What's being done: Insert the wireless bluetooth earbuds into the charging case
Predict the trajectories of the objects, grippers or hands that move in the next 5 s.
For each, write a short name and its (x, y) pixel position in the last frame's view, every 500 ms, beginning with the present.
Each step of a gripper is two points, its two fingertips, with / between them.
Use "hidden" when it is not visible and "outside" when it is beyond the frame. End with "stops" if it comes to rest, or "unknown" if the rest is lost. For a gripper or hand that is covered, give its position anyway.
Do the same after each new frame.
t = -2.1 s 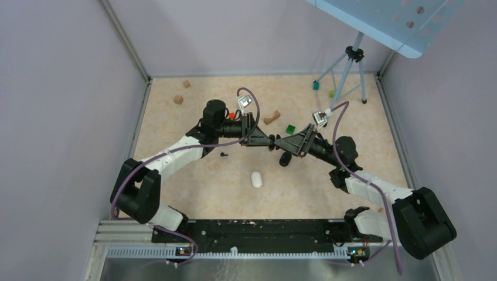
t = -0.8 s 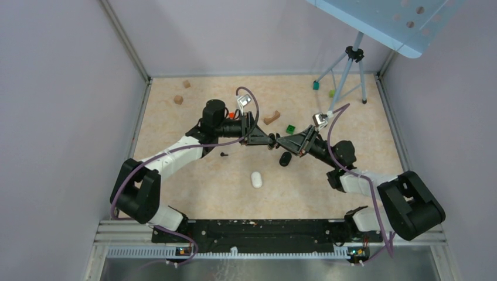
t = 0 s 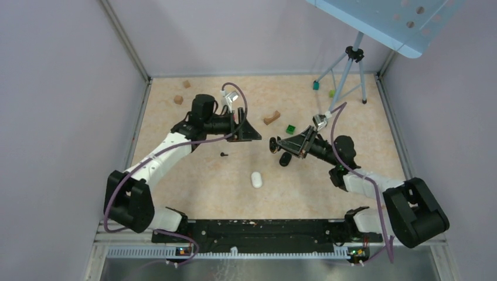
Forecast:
robot's left gripper: (252, 139)/(260, 137) (215, 155)/(226, 150) (217, 159)/(222, 156) (221, 152)/(224, 150) (222, 153)/(224, 152) (222, 155)/(225, 152) (220, 157)/(227, 154) (222, 155)/(233, 154) (229, 158)/(238, 158) (240, 154)/(249, 154) (229, 149)/(238, 153)

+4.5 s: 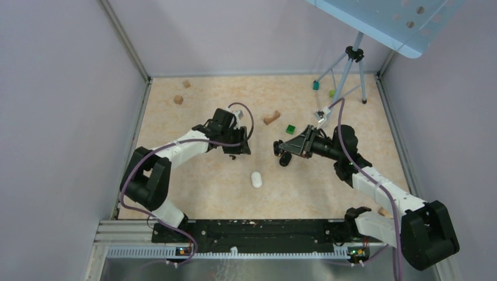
robot's left gripper: (241, 153)/(250, 153) (229, 149)/(238, 153) (230, 153)/(237, 160) (229, 154)/(235, 161) (233, 145)/(239, 152) (233, 138)/(244, 146) (232, 155)/(241, 162) (230, 153)/(238, 159) (234, 151)/(239, 155) (232, 153)/(236, 156) (234, 155)/(237, 158)

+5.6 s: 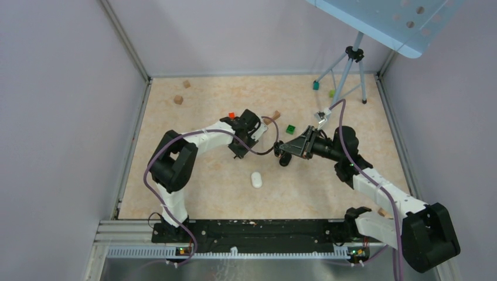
black earbud: (236, 157) (236, 157) (236, 157) (237, 157) (237, 158) hidden hidden (266, 135) (268, 139) (270, 146) (273, 135)
robot's left gripper: (237, 154)/(241, 157) (239, 154)/(242, 157) (239, 154)/(242, 157) (238, 155)/(241, 158) (237, 156)/(240, 159) (239, 155)/(240, 156) (248, 118)/(249, 119) (259, 127)/(260, 128) (268, 140)/(268, 141) (268, 146)/(267, 148) (274, 134)/(273, 135)

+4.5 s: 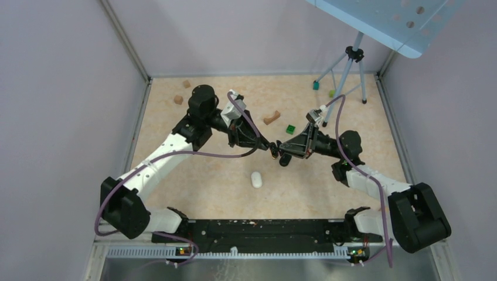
open black charging case: (276, 149) (275, 150) (276, 151) (277, 146) (274, 138) (273, 132) stops
black earbud: (270, 146) (273, 135) (272, 126) (268, 125) (268, 133) (269, 137) stops
robot's left gripper: (268, 145)/(267, 147) (274, 130)/(273, 132) (274, 129)/(273, 130) (261, 117)/(261, 118) (262, 133)/(261, 134) (273, 137)/(272, 139) (276, 133)/(276, 135) (276, 134)/(276, 136) (275, 133)/(274, 135) (273, 135)/(273, 137) (274, 137)/(273, 139)
robot's right gripper: (279, 146)/(279, 147) (279, 147)/(278, 148) (278, 147)/(278, 148) (281, 150)/(282, 151) (276, 132)/(276, 134) stops

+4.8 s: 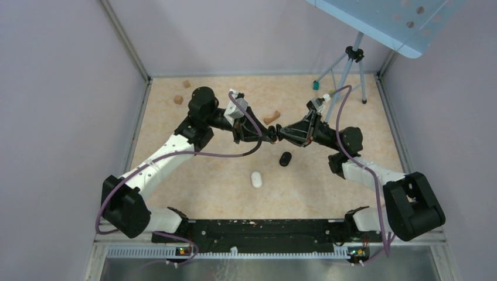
robot's left gripper: (273, 137)/(273, 139) (274, 137)/(273, 138) (274, 136)/(274, 138) (274, 137)/(274, 139) (273, 140)/(273, 142) (273, 142)/(272, 144) (271, 143)/(271, 145) (271, 144)/(270, 146) (272, 142)/(271, 145) (274, 138)/(271, 146) (270, 124)/(267, 145)

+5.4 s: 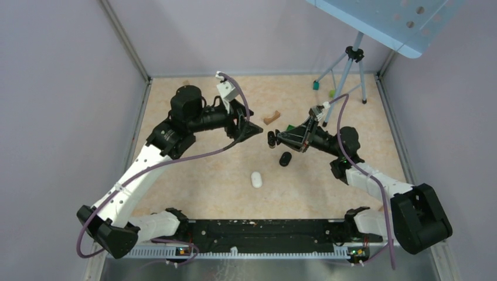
open black charging case: (273, 139) (273, 138) (273, 140) (273, 140) (273, 140) (273, 139) (273, 142) (272, 148) (272, 153) (271, 151) (270, 148)
black earbud: (272, 143) (272, 142) (271, 144) (271, 144) (271, 144) (271, 143) (271, 146) (272, 152) (271, 157) (270, 155) (269, 152)
robot's left gripper: (254, 114)/(262, 128) (244, 129)/(258, 130) (262, 134)/(268, 134) (265, 141)/(270, 140) (268, 141)/(271, 141) (268, 138)/(274, 137) (259, 134)/(271, 134) (209, 115)/(226, 111) (189, 144)/(204, 140) (190, 141)/(201, 138) (189, 138)/(196, 136)
robot's right gripper: (277, 135)/(276, 137) (277, 134)/(276, 136) (275, 136)/(275, 137) (275, 136)/(275, 137) (275, 136)/(275, 138) (275, 135)/(275, 137) (274, 137)/(274, 139) (275, 147)/(275, 149) (275, 150)/(275, 151) (273, 147)/(273, 148) (272, 144)/(272, 145)

